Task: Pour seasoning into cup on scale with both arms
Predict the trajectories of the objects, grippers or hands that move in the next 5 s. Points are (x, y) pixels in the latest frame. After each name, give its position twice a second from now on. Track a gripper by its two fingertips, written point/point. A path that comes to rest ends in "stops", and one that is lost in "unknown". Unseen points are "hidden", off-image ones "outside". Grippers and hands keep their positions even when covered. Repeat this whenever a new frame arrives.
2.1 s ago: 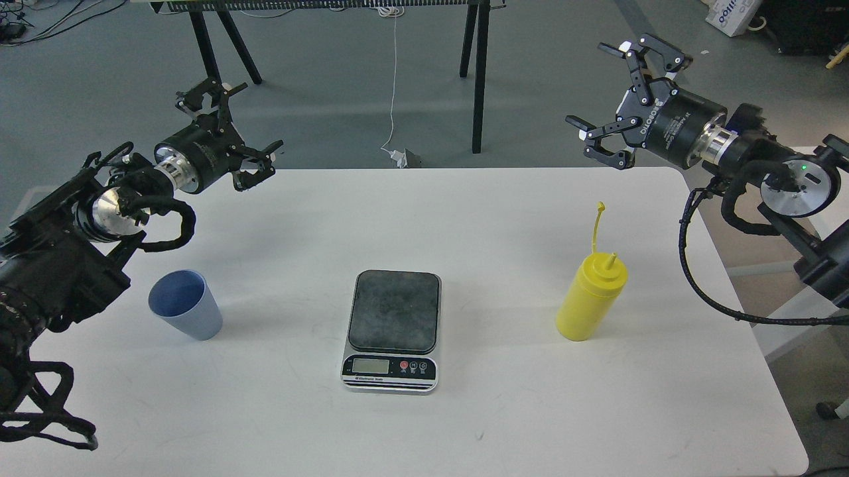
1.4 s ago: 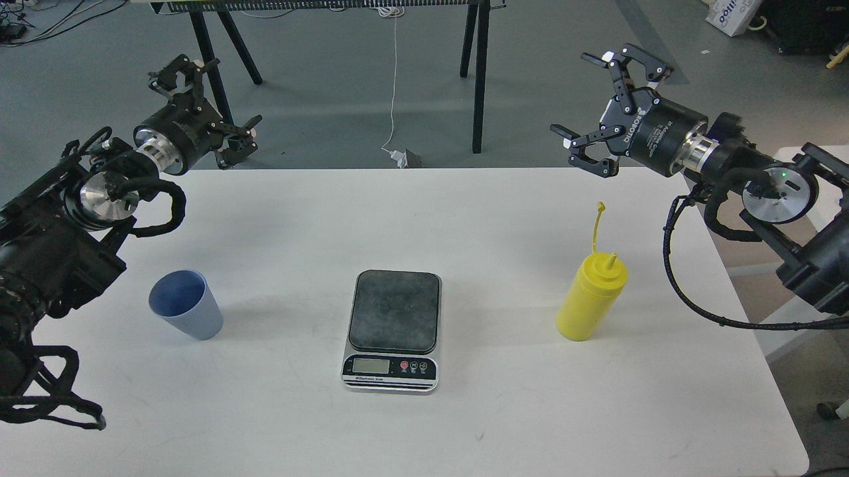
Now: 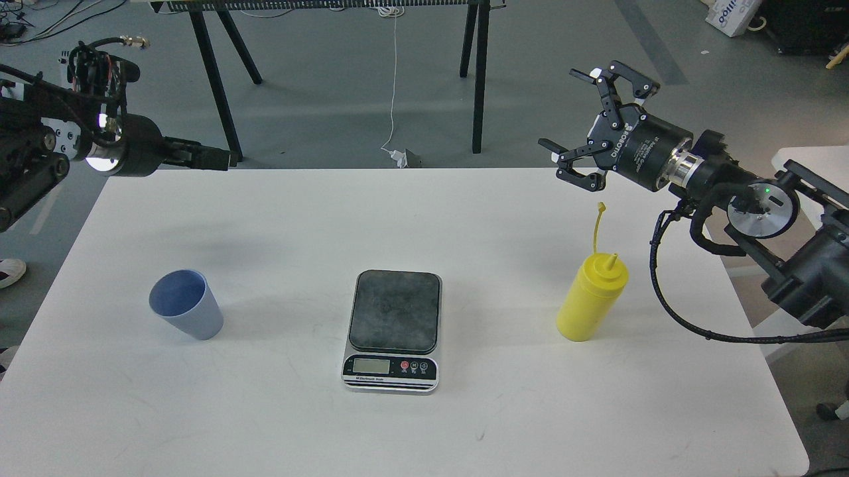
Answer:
blue plastic cup: (186, 305) (186, 305) (186, 305) (186, 305) (186, 305) (186, 305) (191, 303) (199, 261) (292, 234) (378, 263) (393, 289)
robot's left gripper: (237, 165)/(191, 153) (174, 239)/(127, 220) (184, 269)/(139, 249) (187, 292)/(144, 272) (193, 300)/(151, 282) (190, 298)/(167, 288) (180, 294)/(180, 294) (180, 264)/(180, 264) (302, 209)/(302, 209) (373, 249)/(373, 249) (385, 277)/(385, 277)
robot's right gripper: (576, 72)/(545, 135) (575, 84)/(545, 145) (571, 88)/(542, 149) (569, 29)/(535, 95) (572, 32)/(537, 98) (572, 41)/(539, 106) (573, 48)/(540, 112) (570, 51)/(537, 114) outside/(537, 46) outside/(534, 10) outside/(535, 14)

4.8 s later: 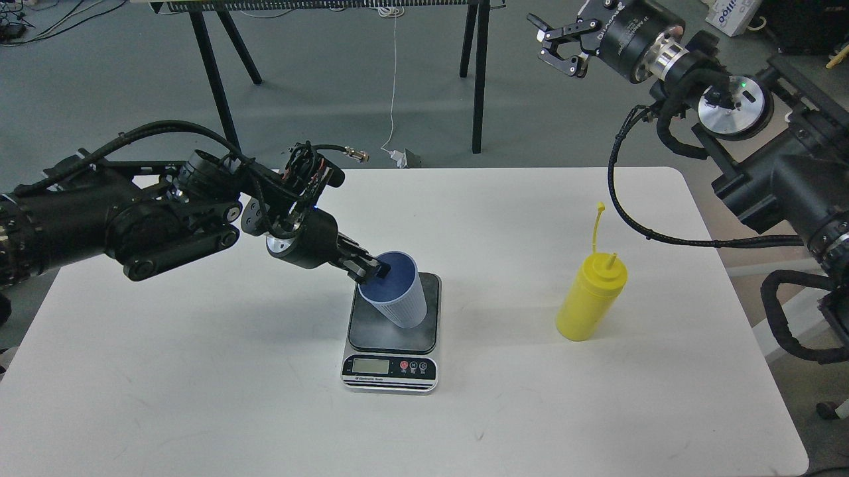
robot's left gripper: (386, 275)/(386, 275) (386, 282)/(379, 275) (388, 284)/(362, 261) (356, 225)/(320, 210) (300, 107)/(266, 123) (298, 124)/(267, 146) (297, 130)/(266, 151) (295, 139)/(264, 160) (294, 146)/(263, 167) (292, 148)/(261, 169) (288, 161)/(258, 182)
robot's right gripper: outside/(535, 11) outside/(535, 19) outside/(535, 32) outside/(545, 2) outside/(712, 8) (820, 176)/(757, 194) (706, 312)/(658, 331) (653, 321)/(608, 341) (620, 319)/(577, 341) (609, 304)/(566, 324) (599, 299)/(557, 320)

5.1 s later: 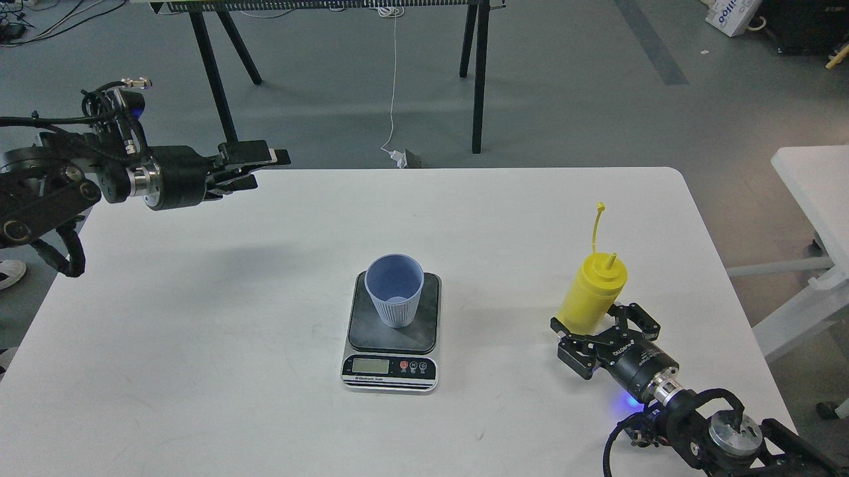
yellow squeeze bottle: (592, 295) (592, 295) (592, 292) (593, 288) (577, 262) (536, 195) (467, 169) (420, 164) (407, 161) (408, 168) (399, 147)
robot's left gripper: (288, 161)/(258, 182) (289, 162)/(259, 183) (289, 165)/(259, 186) (289, 165)/(259, 186) (290, 166)/(259, 188) (292, 166)/(262, 187) (295, 162)/(266, 184) (293, 168)/(264, 191) (292, 179)/(263, 202) (291, 183)/(262, 206) (288, 185)/(259, 208)
robot's right gripper: (599, 297)/(557, 318) (600, 292)/(558, 313) (605, 279)/(562, 299) (606, 280)/(564, 300) (582, 289)/(576, 292) (568, 210)/(567, 211) (466, 166)/(466, 168) (428, 140)/(429, 141) (406, 132)/(408, 133) (402, 139)/(404, 140) (401, 116)/(402, 118)

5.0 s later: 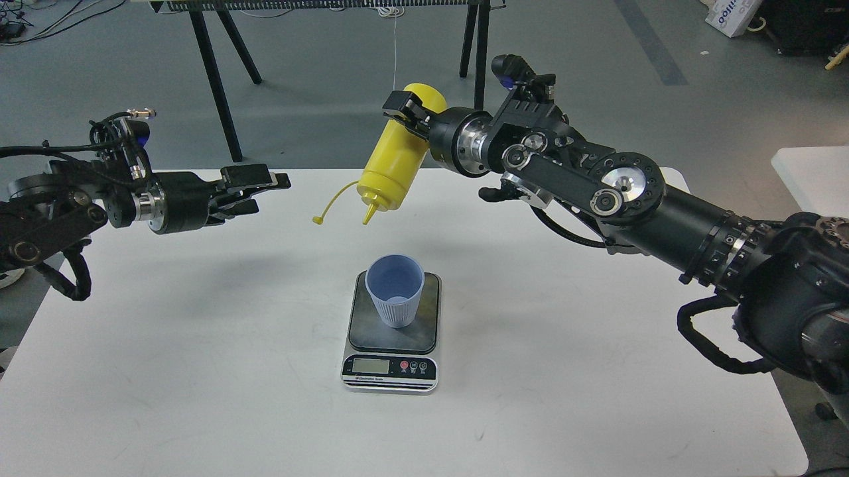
yellow squeeze bottle: (401, 148) (474, 152) (596, 176) (667, 235) (637, 284) (622, 293) stops
robot's left gripper: (288, 185)/(259, 208) (289, 191)/(259, 213) (294, 191)/(264, 213) (296, 194)/(266, 216) (296, 196)/(266, 218) (296, 198)/(266, 219) (297, 196)/(267, 218) (291, 196)/(261, 217) (294, 197)/(264, 218) (286, 188)/(258, 212) (261, 164)/(240, 197)
robot's right gripper: (401, 117)/(403, 119) (476, 67)/(475, 70) (619, 125)/(617, 126) (645, 239)/(640, 241) (619, 288)/(611, 291) (613, 289)/(589, 302) (628, 289)/(584, 312) (631, 301)/(587, 324) (653, 318)/(608, 349) (740, 207)/(686, 251) (701, 81)/(646, 129)

